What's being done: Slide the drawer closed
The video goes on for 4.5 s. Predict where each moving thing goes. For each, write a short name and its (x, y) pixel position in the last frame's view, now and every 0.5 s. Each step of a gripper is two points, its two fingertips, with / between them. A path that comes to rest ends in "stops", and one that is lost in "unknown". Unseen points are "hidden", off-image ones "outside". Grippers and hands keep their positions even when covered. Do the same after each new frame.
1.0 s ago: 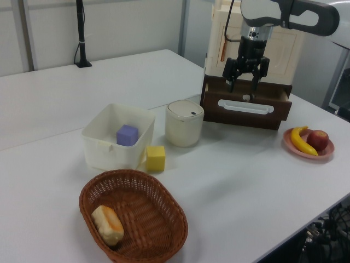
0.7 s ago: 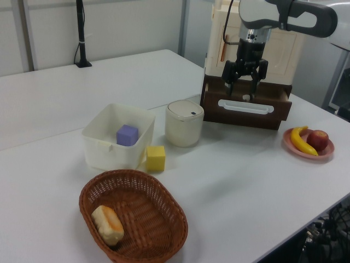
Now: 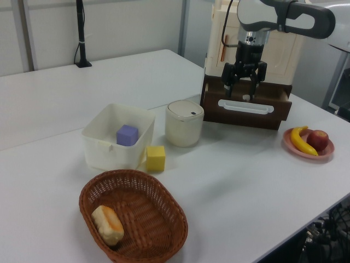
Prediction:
brown drawer with white handle: (247, 102) (247, 102) (247, 102) (247, 102) (247, 102) (247, 102) (247, 98) (247, 94) stops
gripper: (251, 94)/(229, 96) (251, 94)/(229, 96) (253, 93)/(231, 96) (249, 97)/(233, 98) (238, 112)/(237, 112) (244, 116)/(243, 116) (246, 113)/(246, 113) (250, 99)/(250, 99) (251, 102)/(250, 102) (248, 93)/(241, 93)

